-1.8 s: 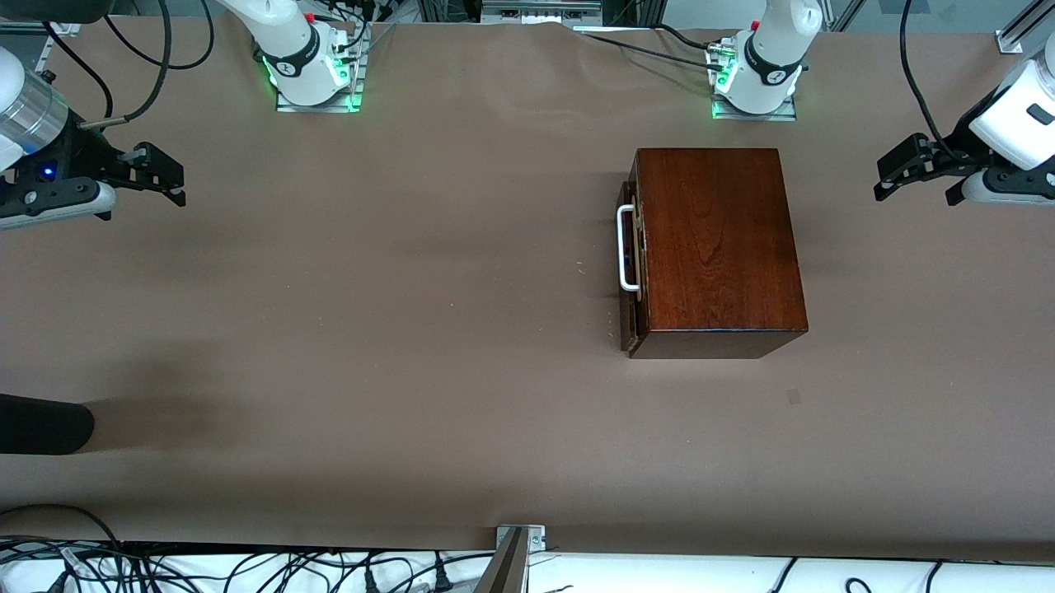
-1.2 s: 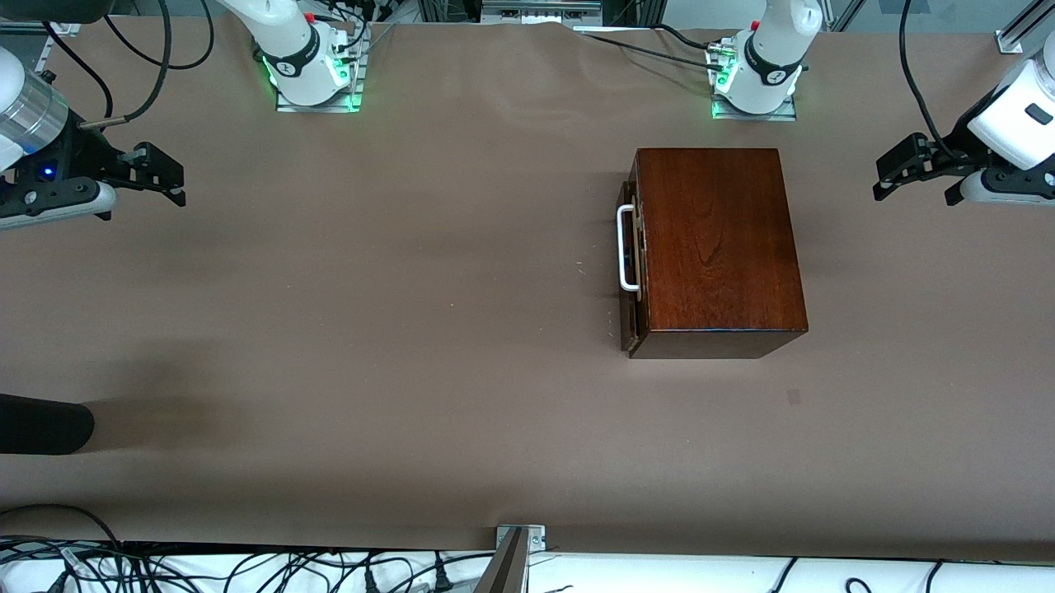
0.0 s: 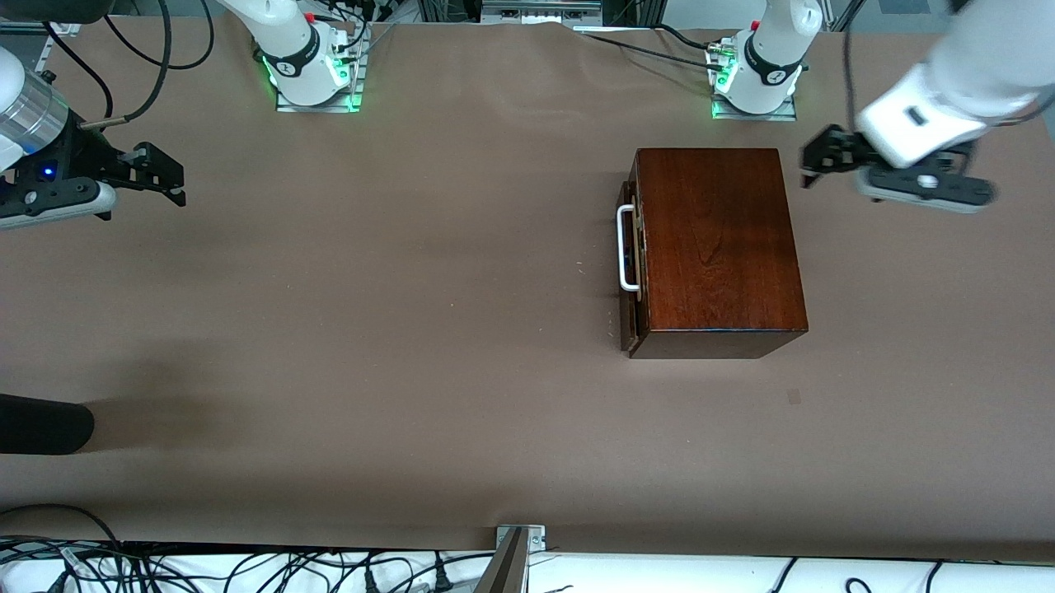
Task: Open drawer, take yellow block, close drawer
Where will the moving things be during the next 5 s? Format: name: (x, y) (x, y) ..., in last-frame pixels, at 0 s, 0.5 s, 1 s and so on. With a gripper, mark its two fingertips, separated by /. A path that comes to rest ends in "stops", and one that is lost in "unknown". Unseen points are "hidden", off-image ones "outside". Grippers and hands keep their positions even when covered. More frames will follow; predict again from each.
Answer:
wooden drawer with white handle: (702, 250) (702, 250) (702, 250) (702, 250) (702, 250) (702, 250) (702, 250) (690, 250) (656, 250) stops
yellow block: hidden hidden hidden hidden hidden hidden hidden (636, 219) (612, 219) stops
robot's left gripper: (810, 178)/(876, 190) (705, 181)/(767, 192) (622, 199)/(679, 209) (593, 217)/(644, 224) (592, 231)/(640, 238) (589, 237)/(635, 242) (579, 237)/(624, 239) (563, 243)/(607, 245) (527, 244)/(572, 246) (522, 246)/(568, 247) (547, 234)/(600, 233)

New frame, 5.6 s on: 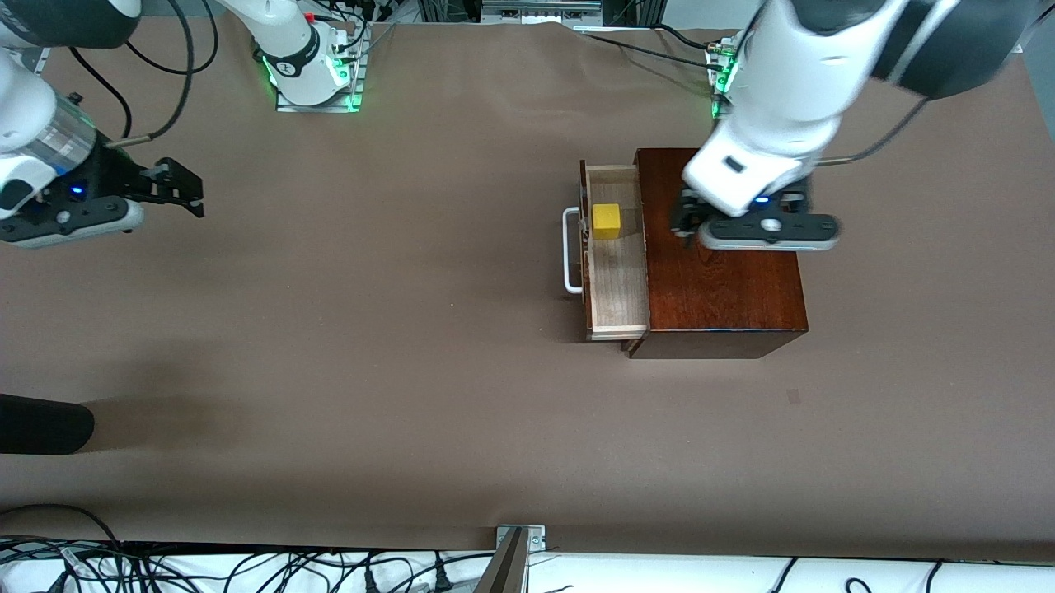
yellow block: (605, 219) (605, 219) (605, 219) (605, 219) (605, 219) (605, 219) (605, 219) (605, 219) (592, 222) (574, 227) (556, 231)
robot's left gripper: (691, 237)/(760, 238) (823, 228)/(893, 240) (863, 213)/(931, 227) (890, 206)/(958, 216) (907, 197)/(975, 204) (904, 199)/(971, 207) (902, 199)/(969, 207) (901, 199)/(968, 208) (899, 199)/(966, 208) (901, 199)/(968, 208) (890, 202)/(955, 212)
robot's right gripper: (131, 225)/(197, 212) (196, 248)/(253, 232) (305, 246)/(353, 215) (458, 216)/(490, 174) (585, 216)/(599, 173) (605, 232)/(603, 190) (607, 236)/(601, 196) (605, 242)/(599, 203) (604, 241)/(600, 218) (604, 232)/(601, 209) (572, 231)/(573, 203)

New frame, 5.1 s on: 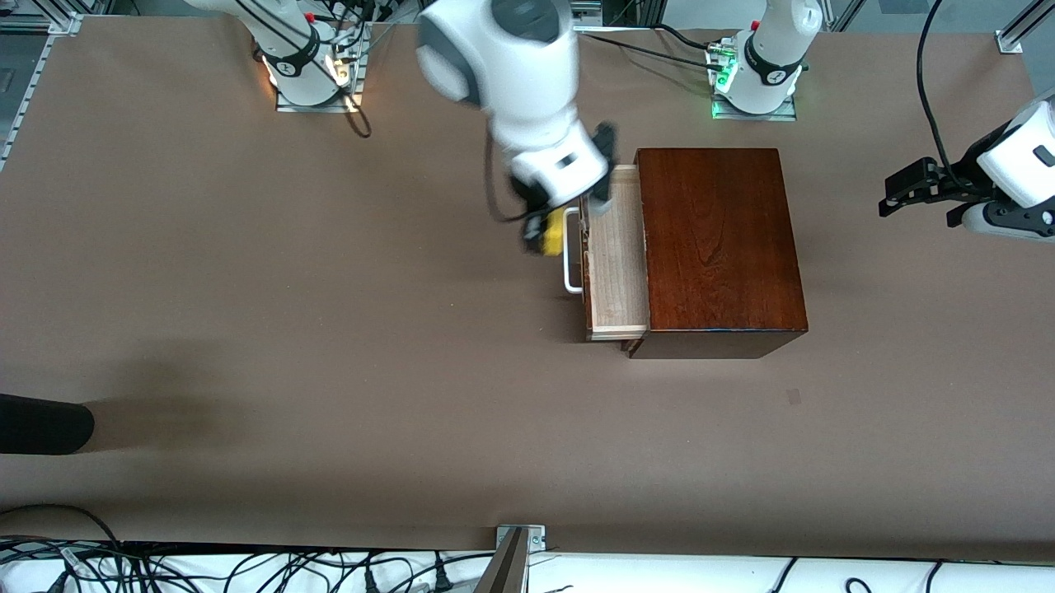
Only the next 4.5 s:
wooden drawer with white handle: (651, 250) (651, 250) (651, 250) (651, 250) (651, 250) (661, 250) (678, 250) (695, 250) stops
yellow block: (551, 232) (448, 275) (346, 318) (295, 327) (299, 305) (303, 295) stops
robot's left gripper: (886, 206)/(950, 216) (794, 192)/(851, 222) (688, 182)/(710, 235) (586, 169)/(592, 223) (548, 194)/(545, 241) (567, 214)/(564, 259) (612, 215)/(613, 262) (619, 215)/(622, 264) (692, 208)/(711, 264) (825, 257)/(884, 301)
robot's right gripper: (539, 252)/(544, 223) (370, 351)/(392, 322) (300, 359)/(326, 335) (274, 332)/(301, 319) (289, 305)/(313, 299) (293, 298)/(318, 295) (265, 311)/(310, 304) (212, 274)/(267, 261) (171, 215)/(234, 198) (148, 197)/(216, 180)

